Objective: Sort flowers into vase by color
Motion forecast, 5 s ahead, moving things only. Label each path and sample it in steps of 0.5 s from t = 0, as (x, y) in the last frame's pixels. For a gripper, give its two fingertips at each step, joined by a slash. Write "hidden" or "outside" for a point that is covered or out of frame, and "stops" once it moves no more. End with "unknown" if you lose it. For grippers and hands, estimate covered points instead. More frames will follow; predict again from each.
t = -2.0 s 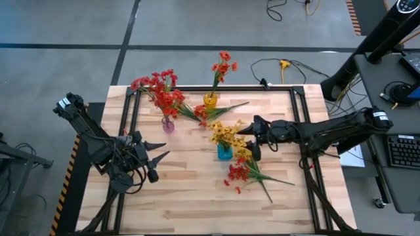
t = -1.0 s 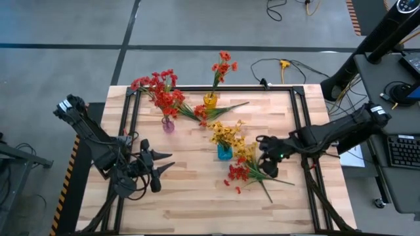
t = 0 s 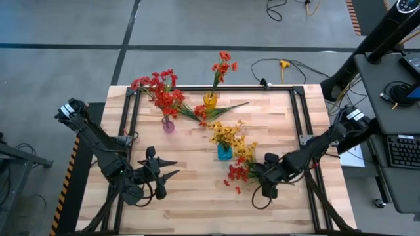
red flower bunch: (248, 174) (249, 174) (249, 174) (250, 174) (249, 175) (248, 176) (236, 189) (219, 200) (204, 202) (193, 203) (189, 195)
robot's left gripper: (177, 163)/(179, 170) (177, 163)/(179, 170) (177, 163)/(179, 170) (177, 163)/(179, 170) (177, 163)/(179, 170) (178, 163)/(179, 170) (182, 169)/(184, 176) (192, 178)/(193, 189) (203, 181)/(205, 195) (206, 194)/(205, 204) (206, 192)/(206, 192)
robot's right gripper: (262, 184)/(263, 174) (265, 187)/(267, 178) (264, 184)/(266, 175) (264, 183)/(266, 176) (263, 182)/(264, 178) (265, 180)/(265, 180) (249, 195)/(249, 194) (228, 196)/(228, 196) (206, 198)/(206, 197) (199, 194)/(199, 193) (200, 194)/(199, 191)

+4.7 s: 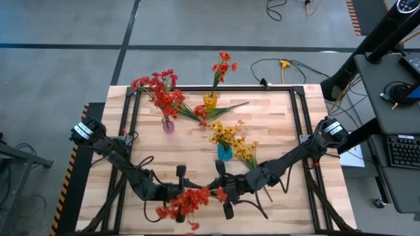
red flower bunch: (192, 203) (186, 189) (165, 152) (148, 118) (149, 109) (152, 108) (156, 108) (157, 108) (159, 108) (157, 108) (155, 107)
robot's left gripper: (206, 190)/(206, 197) (204, 184)/(204, 184) (182, 151)/(182, 151) (160, 118)/(160, 118) (160, 113)/(160, 113) (160, 112)/(160, 112) stops
robot's right gripper: (199, 193)/(199, 192) (204, 193)/(203, 186) (226, 182)/(224, 171) (224, 173)/(223, 163) (221, 164)/(221, 154) (219, 157)/(220, 147) stops

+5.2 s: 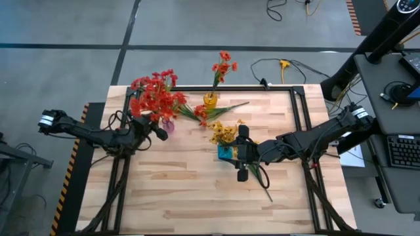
red flower bunch: (154, 106) (152, 105) (156, 113) (156, 116) (156, 118) stops
robot's left gripper: (160, 109)/(161, 110) (160, 109)/(161, 110) (158, 108)/(164, 112) (155, 111)/(165, 118) (154, 116)/(165, 124) (152, 120)/(162, 128) (153, 123)/(163, 133) (153, 125)/(162, 135) (151, 122)/(160, 132) stops
robot's right gripper: (219, 157)/(220, 147) (219, 157)/(220, 147) (219, 157)/(220, 147) (219, 157)/(220, 147) (226, 162)/(226, 152) (233, 147)/(235, 137) (243, 105)/(247, 96) (250, 85)/(254, 78) (241, 96)/(244, 90) (232, 110)/(233, 104) (230, 109)/(231, 102)

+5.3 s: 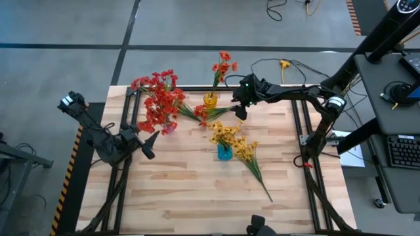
orange flower bunch: (213, 113) (213, 113) (213, 113) (213, 113) (216, 112) (222, 108) (225, 100) (230, 82) (240, 66) (248, 83) (248, 104)
robot's left gripper: (150, 122)/(159, 131) (164, 140)/(167, 150) (166, 143)/(169, 154) (165, 141)/(169, 151) (165, 140)/(169, 151) (165, 141)/(170, 152) (165, 141)/(170, 152) (167, 143)/(171, 154) (169, 141)/(173, 157) (190, 152)/(192, 170) (214, 131)/(218, 149)
robot's right gripper: (230, 110)/(232, 102) (230, 110)/(231, 101) (229, 111)/(230, 104) (228, 114)/(229, 106) (230, 113)/(231, 111) (236, 112)/(236, 111) (244, 106)/(244, 106) (249, 96)/(249, 96) (253, 80)/(253, 80) (257, 107)/(257, 107) (247, 129)/(247, 129)

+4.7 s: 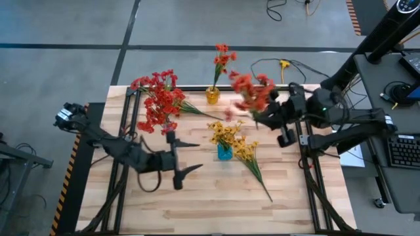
orange flower bunch: (251, 98) (245, 108) (241, 117) (244, 118) (245, 118) (247, 121) (250, 125) (253, 119) (254, 115) (254, 114) (259, 111)
robot's left gripper: (200, 146)/(203, 164) (223, 131)/(225, 150) (236, 128)/(237, 146) (237, 133)/(237, 142) (237, 137)/(237, 137) (236, 137)/(236, 137) (232, 135)/(232, 135) (230, 128)/(230, 128) (230, 126)/(230, 126) (230, 125)/(230, 125) (229, 125)/(230, 131)
robot's right gripper: (253, 118)/(253, 118) (244, 129)/(244, 129) (236, 133)/(236, 133) (237, 131)/(237, 131) (235, 131)/(235, 131) (235, 133)/(234, 128) (239, 133)/(236, 119) (233, 134)/(232, 118) (232, 130)/(231, 118) (226, 128)/(225, 121) (226, 125)/(226, 124)

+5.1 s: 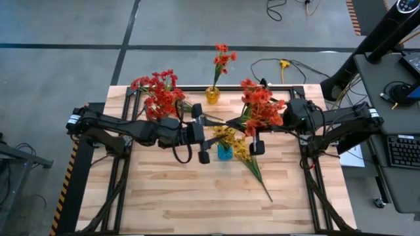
orange flower bunch: (260, 111) (253, 88) (246, 64) (235, 55) (227, 59) (223, 64) (221, 66) (218, 66) (216, 67) (217, 65) (218, 62)
robot's left gripper: (226, 125)/(228, 134) (198, 144)/(199, 156) (185, 153)/(186, 163) (171, 142)/(173, 152) (167, 138)/(169, 147) (167, 138)/(169, 148) (167, 136)/(169, 145) stops
robot's right gripper: (227, 124)/(227, 123) (229, 82)/(229, 81) (228, 65)/(228, 65) (219, 72)/(220, 72) (215, 73)/(215, 73) (211, 79)/(211, 79) (210, 76)/(210, 76) (206, 76)/(206, 76) (206, 77)/(207, 77) (208, 73)/(208, 73) (208, 72)/(208, 72)

